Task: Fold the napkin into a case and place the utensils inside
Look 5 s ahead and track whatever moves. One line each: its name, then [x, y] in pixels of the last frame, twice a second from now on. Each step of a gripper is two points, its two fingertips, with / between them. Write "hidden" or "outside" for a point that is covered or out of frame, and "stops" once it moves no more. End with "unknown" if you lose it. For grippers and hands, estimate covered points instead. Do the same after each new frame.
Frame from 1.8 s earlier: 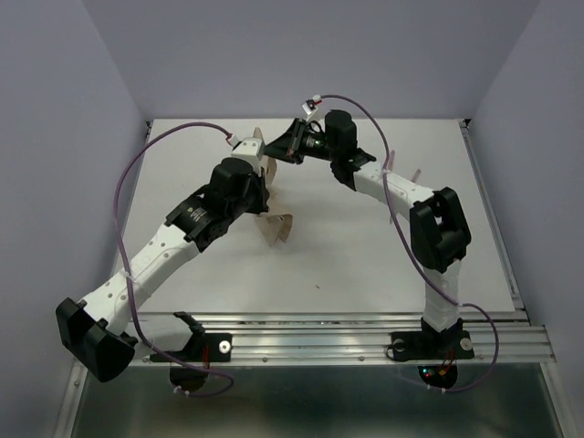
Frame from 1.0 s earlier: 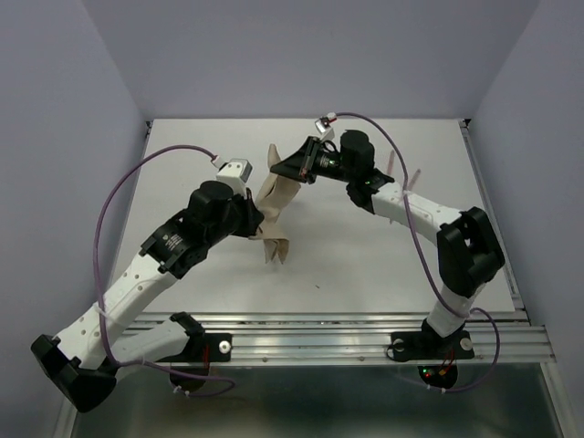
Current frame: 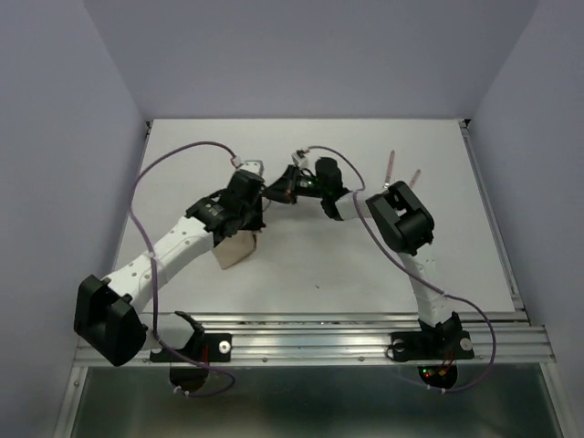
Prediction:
beige cloth napkin: [243, 233] [258, 239] [271, 244] [271, 244] [275, 242] [274, 244] [274, 245] [274, 245] [273, 245] [279, 244] [289, 243]
robot's left gripper: [255, 219]/[262, 219] [283, 222]/[313, 227] [223, 228]/[245, 219] [219, 237]/[233, 228] [232, 231]/[241, 225] [232, 225]/[250, 215] [231, 218]/[243, 211] [238, 221]/[238, 221] [239, 220]/[239, 220] [221, 219]/[238, 211] [246, 242]/[262, 236]
robot's right gripper: [260, 191]/[261, 193] [328, 177]/[337, 185] [314, 219]/[324, 222] [318, 243]/[324, 244] [319, 256]/[322, 257] [318, 261]/[324, 260] [315, 243]/[322, 243] [316, 253]/[327, 253] [313, 266]/[316, 266] [321, 265]/[321, 265] [339, 249]/[339, 249]

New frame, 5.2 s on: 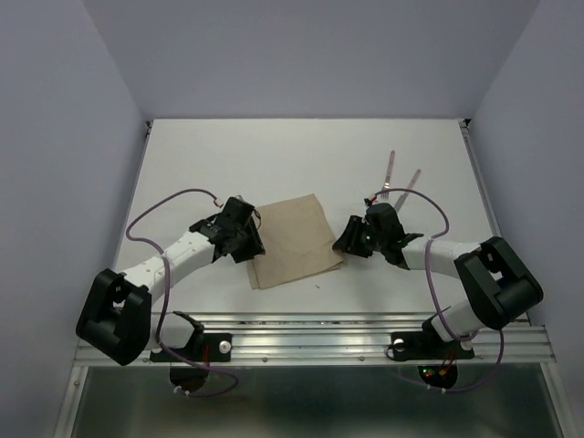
robot's left gripper: [253, 255]/[263, 251] [254, 277]/[262, 272] [255, 280]/[263, 275] [258, 277]/[258, 277] [258, 260]/[258, 260] [256, 262]/[256, 262] [256, 264]/[256, 264] [258, 258]/[258, 258] stops
robot's right gripper: [335, 245]/[343, 248] [338, 247]/[347, 249] [339, 247]/[348, 249] [339, 246]/[348, 249] [336, 247]/[349, 249] [327, 257]/[335, 258] [330, 264]/[344, 264] [335, 276]/[342, 275] [328, 271]/[333, 271] [332, 267]/[332, 267] [337, 257]/[337, 257]

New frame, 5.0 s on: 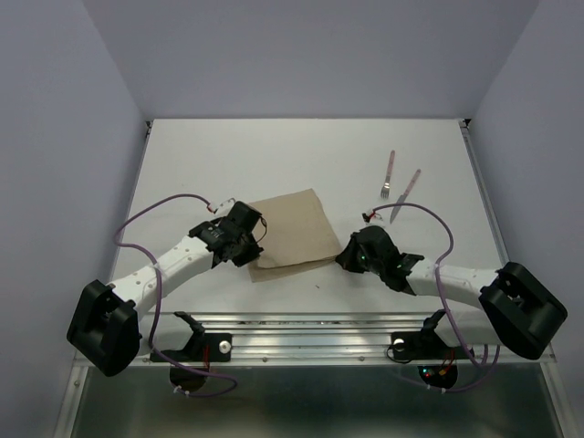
beige cloth napkin: [291, 235] [295, 234] [297, 234] [299, 230] [299, 230] [297, 230] [296, 223] [299, 231] stops
robot's left gripper: [256, 256]/[256, 256] [259, 246]/[259, 246] [264, 255]/[264, 255] [267, 262]/[267, 262] [266, 262]/[266, 262] [264, 263]/[264, 263] [263, 255]/[263, 255] [261, 265]/[265, 263] [251, 244]/[271, 236] [237, 222]/[256, 212] [242, 216]/[260, 207]
robot's right gripper: [337, 257]/[337, 257] [343, 251]/[343, 251] [348, 246]/[348, 246] [349, 253]/[353, 254] [342, 249]/[358, 253] [333, 253]/[340, 255] [333, 240]/[333, 240] [339, 258]/[349, 260] [346, 243]/[350, 243] [336, 217]/[346, 219] [323, 195]/[333, 197]

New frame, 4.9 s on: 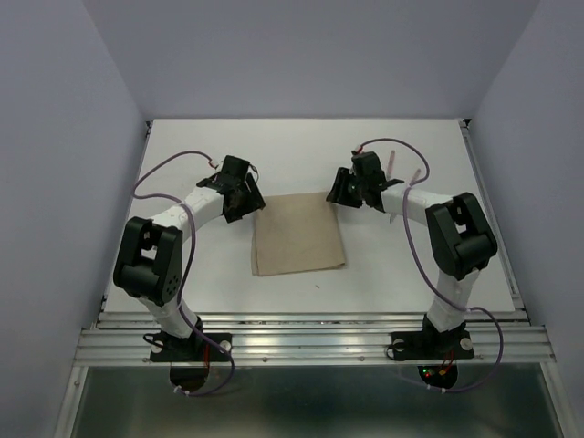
beige cloth napkin: [297, 234] [297, 234] [298, 233] [304, 235] [306, 236] [288, 237] [285, 236] [281, 235] stops
robot's left gripper: [241, 216]/[260, 207] [242, 214]/[260, 206] [242, 211]/[260, 203] [238, 206]/[258, 199] [272, 212]/[285, 210] [274, 195]/[286, 193] [296, 205]/[315, 206] [326, 218]/[341, 221] [325, 225]/[331, 227] [326, 226]/[326, 226] [327, 219]/[327, 219]
robot's right gripper: [326, 199]/[336, 201] [324, 197]/[331, 199] [330, 192]/[330, 192] [345, 213]/[354, 216] [357, 227]/[357, 227] [324, 252]/[324, 252] [346, 237]/[350, 239] [353, 237]/[358, 241] [352, 238]/[356, 242] [337, 234]/[343, 239] [327, 232]/[331, 236]

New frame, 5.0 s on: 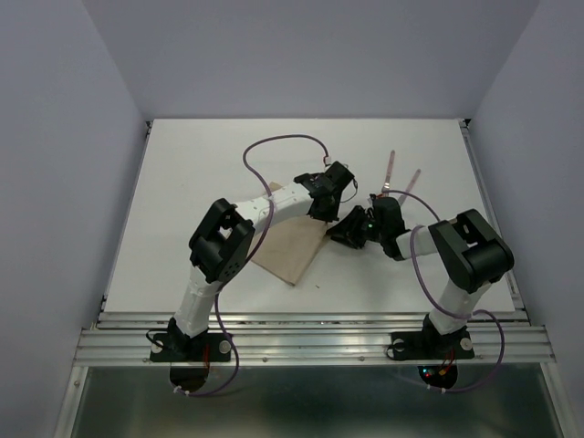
robot's left gripper: [327, 219]/[327, 219] [326, 223]/[326, 223] [328, 226]/[328, 226] [326, 226]/[332, 227] [320, 218]/[337, 220] [295, 260]/[295, 260] [286, 277]/[307, 277] [282, 281]/[297, 282] [294, 281]/[295, 281] [283, 279]/[311, 282] [298, 268]/[298, 268]
robot's right gripper: [327, 232]/[331, 236] [330, 232]/[330, 232] [331, 229]/[331, 229] [331, 226]/[333, 228] [346, 234]/[349, 235] [333, 218]/[343, 224] [327, 226]/[334, 230] [328, 227]/[331, 228] [328, 226]/[331, 228] [327, 221]/[334, 227] [340, 222]/[342, 223]

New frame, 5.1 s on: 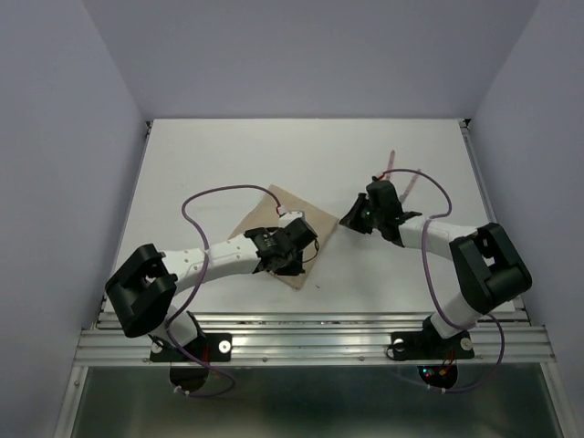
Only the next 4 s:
beige cloth napkin: [284, 237] [284, 237] [284, 237] [284, 237] [285, 236] [286, 235] [297, 236] stops
robot's left gripper: [296, 271]/[296, 271] [303, 280]/[303, 280] [304, 252]/[304, 252] [247, 243]/[247, 243] [229, 237]/[229, 237] [233, 236]/[233, 236] [266, 263]/[266, 263] [249, 223]/[249, 223] [253, 215]/[253, 215]
robot's right gripper: [340, 222]/[340, 222] [330, 221]/[330, 221] [330, 214]/[330, 214] [304, 254]/[304, 254] [297, 278]/[297, 278] [310, 279]/[310, 279] [343, 257]/[343, 257] [334, 233]/[334, 233] [334, 245]/[334, 245]

